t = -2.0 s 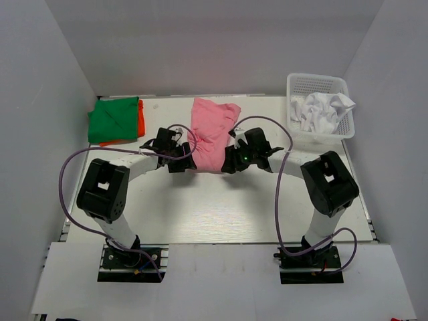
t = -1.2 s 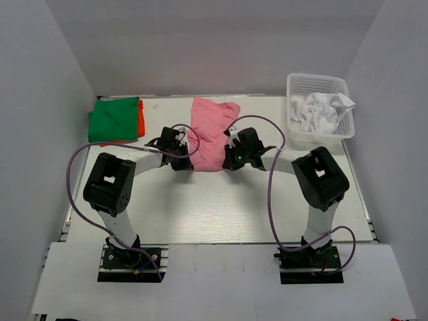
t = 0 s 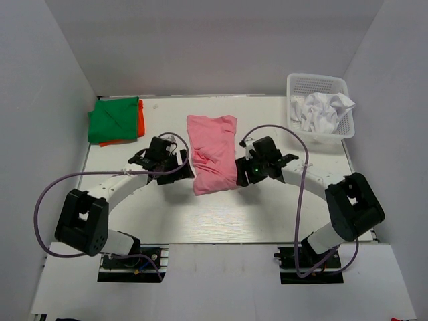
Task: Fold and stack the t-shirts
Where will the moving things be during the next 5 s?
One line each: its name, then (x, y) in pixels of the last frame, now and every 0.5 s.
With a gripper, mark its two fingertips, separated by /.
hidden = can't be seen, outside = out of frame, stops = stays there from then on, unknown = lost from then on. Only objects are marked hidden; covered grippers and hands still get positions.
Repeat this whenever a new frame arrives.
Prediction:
pink t-shirt: (214, 154) (215, 154) (216, 154) (217, 151) (213, 146) (212, 145) (212, 146) (213, 147) (215, 152) (220, 166) (221, 163)
robot's left gripper: (175, 181)/(193, 176) (188, 154)/(198, 153) (195, 153)/(195, 153) (195, 138)/(195, 138) (189, 138)/(195, 136) (173, 156)/(193, 150) (185, 181)/(196, 178) (195, 176)/(195, 176) (191, 187)/(191, 187) (194, 184)/(194, 184) (192, 157)/(192, 157)
robot's right gripper: (237, 183)/(248, 178) (226, 152)/(236, 149) (231, 149)/(231, 149) (234, 141)/(234, 141) (225, 142)/(241, 140) (231, 155)/(247, 152) (227, 179)/(236, 178) (230, 173)/(230, 173) (235, 181)/(235, 181) (242, 185)/(242, 185) (244, 163)/(244, 163)

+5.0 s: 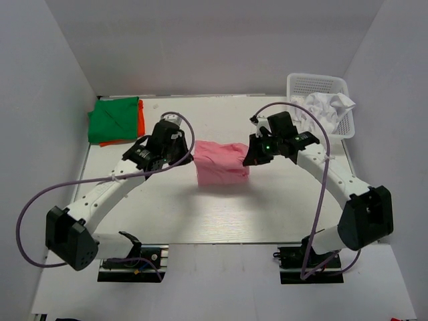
pink t-shirt: (221, 163) (221, 155) (220, 150) (219, 150) (219, 150) (220, 149) stops
robot's left gripper: (192, 157)/(192, 157) (191, 136)/(191, 136) (191, 128)/(191, 128) (181, 132)/(198, 126) (192, 138)/(204, 134) (201, 143)/(201, 143) (197, 139)/(197, 139) (200, 141)/(200, 141) (189, 140)/(206, 134) (189, 131)/(206, 126) (204, 129)/(204, 129)
robot's right gripper: (244, 163)/(244, 163) (242, 143)/(242, 143) (239, 132)/(239, 132) (236, 129)/(248, 129) (226, 133)/(235, 133) (230, 133)/(230, 133) (232, 132)/(232, 132) (238, 134)/(238, 134) (238, 133)/(246, 134) (234, 133)/(245, 134) (237, 128)/(240, 129)

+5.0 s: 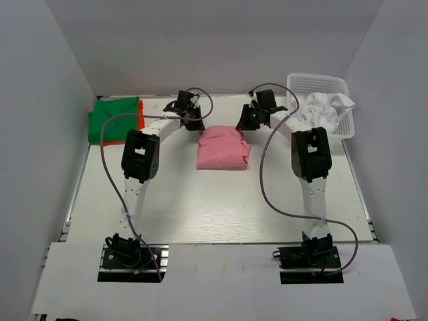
pink t-shirt: (223, 148) (223, 151) (223, 150) (227, 150) (229, 151) (230, 151) (230, 152) (229, 154) (228, 156) stops
robot's left gripper: (204, 129)/(204, 129) (205, 129)/(205, 129) (206, 118)/(206, 118) (214, 122)/(214, 122) (208, 123)/(223, 121) (207, 140)/(223, 139) (219, 166)/(233, 167) (217, 171)/(232, 174) (215, 135)/(232, 135) (214, 140)/(230, 138) (203, 132)/(220, 129)
robot's right gripper: (237, 128)/(240, 129) (239, 133)/(239, 133) (245, 129)/(245, 129) (255, 136)/(255, 136) (252, 136)/(266, 143) (236, 127)/(251, 130) (231, 142)/(242, 149) (233, 136)/(246, 139) (230, 149)/(239, 151) (233, 163)/(241, 168) (237, 161)/(250, 164)

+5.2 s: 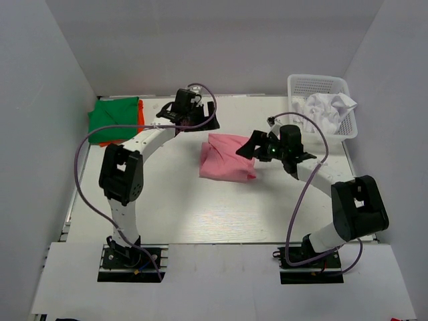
pink t-shirt: (227, 158) (227, 158) (227, 158) (227, 158) (223, 158) (223, 158) (224, 157) (216, 148) (181, 123) (147, 114) (126, 111)
robot's left gripper: (201, 129)/(219, 127) (205, 152)/(216, 151) (214, 153)/(214, 153) (209, 154)/(209, 154) (196, 155)/(213, 154) (194, 149)/(213, 149) (212, 151)/(212, 151) (207, 137)/(207, 137) (178, 112)/(178, 112) (141, 100)/(141, 100) (120, 98)/(120, 98)
robot's right gripper: (237, 151)/(250, 153) (236, 141)/(251, 145) (238, 146)/(253, 150) (238, 146)/(254, 151) (239, 147)/(255, 151) (241, 141)/(257, 144) (244, 145)/(261, 148) (249, 146)/(265, 149) (249, 142)/(265, 146) (244, 133)/(259, 136) (240, 123)/(255, 126)

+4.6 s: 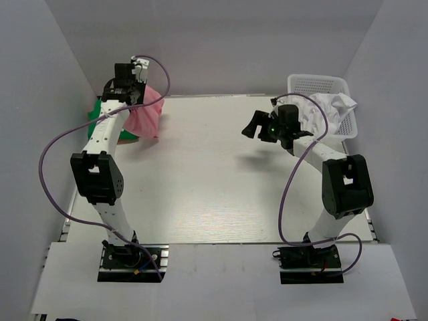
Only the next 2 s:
pink t-shirt: (142, 113) (125, 111) (122, 116) (117, 117) (114, 118)
robot's left gripper: (137, 100)/(137, 100) (119, 100)/(119, 100) (93, 105)/(112, 106) (90, 106)/(111, 105) (145, 133)/(164, 129)
robot's right gripper: (243, 132)/(258, 135) (240, 122)/(255, 125) (240, 120)/(255, 124) (240, 125)/(256, 129) (246, 149)/(261, 152)

